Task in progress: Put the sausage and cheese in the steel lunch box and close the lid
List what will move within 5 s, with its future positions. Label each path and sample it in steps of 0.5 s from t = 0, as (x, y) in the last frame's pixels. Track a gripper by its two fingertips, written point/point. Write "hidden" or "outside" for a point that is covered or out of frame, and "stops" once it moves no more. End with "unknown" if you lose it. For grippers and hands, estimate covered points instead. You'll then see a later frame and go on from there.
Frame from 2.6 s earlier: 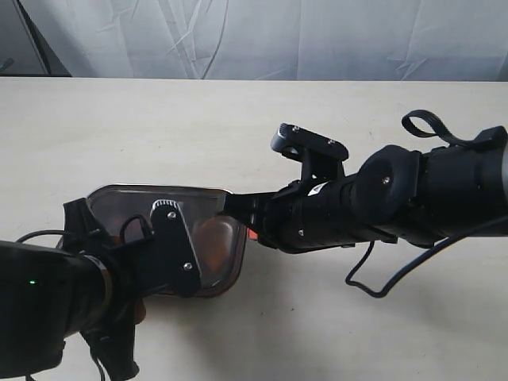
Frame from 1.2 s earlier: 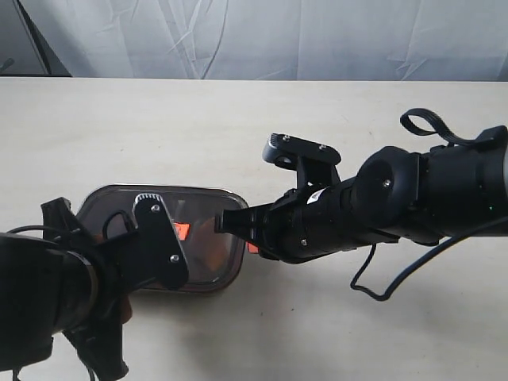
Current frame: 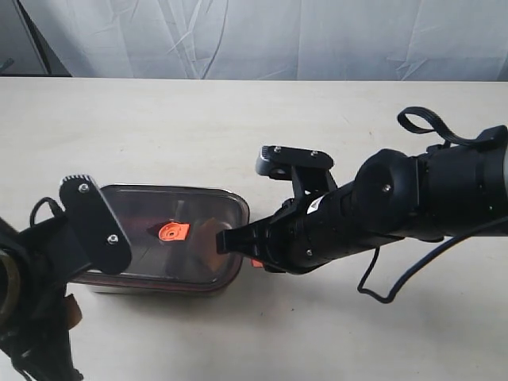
robot's left gripper: (50, 279)/(71, 317) (14, 307)/(14, 307) (20, 312)/(20, 312) (16, 320)/(16, 320) (21, 310)/(21, 311) (21, 309)/(22, 309) (21, 311)/(22, 312) (49, 285)/(49, 286) (51, 279)/(52, 279) (52, 273)/(52, 273) (20, 255)/(20, 255)
robot's right gripper: (256, 257)/(256, 257) (263, 292)/(263, 292) (254, 280)/(254, 280) (260, 301)/(260, 300) (239, 289)/(240, 288) (236, 287)/(236, 287) (260, 290)/(260, 290) (267, 264)/(267, 263) (268, 261)/(269, 261) (275, 249)/(275, 249) (265, 270)/(265, 269)

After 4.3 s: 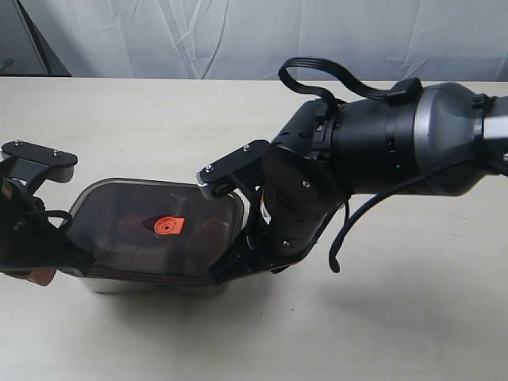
robot's left gripper: (51, 279)/(52, 279) (39, 254)/(39, 254) (20, 264)/(20, 264) (42, 270)/(42, 270) (45, 268)/(45, 268) (49, 269)/(49, 269) (43, 257)/(44, 257) (43, 221)/(44, 221) (64, 212)/(64, 212) (83, 224)/(84, 224) (84, 233)/(84, 233)
robot's right gripper: (269, 259)/(270, 259) (275, 249)/(275, 249) (259, 289)/(259, 288) (257, 288)/(258, 288) (248, 279)/(248, 279) (247, 265)/(248, 265) (269, 249)/(270, 249) (251, 181)/(251, 181) (223, 176)/(223, 176) (222, 198)/(222, 198) (219, 222)/(219, 222)

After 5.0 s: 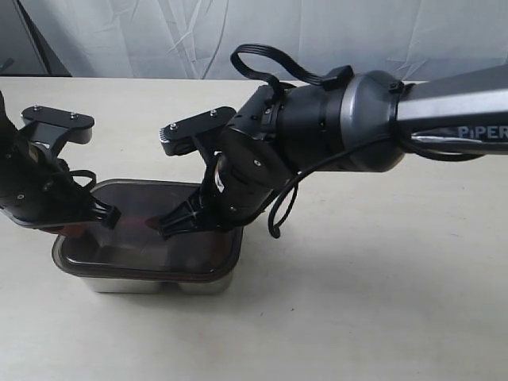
robot's left gripper: (84, 233)/(84, 233) (84, 241)/(84, 241) (87, 245)/(87, 245) (88, 247)/(88, 247) (88, 247)/(88, 247) (83, 198)/(83, 198) outside outside stops
robot's right gripper: (219, 222)/(219, 222) (218, 222)/(218, 222) (217, 221)/(217, 221) (220, 230)/(220, 230) (216, 238)/(216, 238) (224, 201)/(224, 201) (267, 161)/(267, 161) (314, 231)/(314, 231) (488, 73)/(488, 73) outside outside

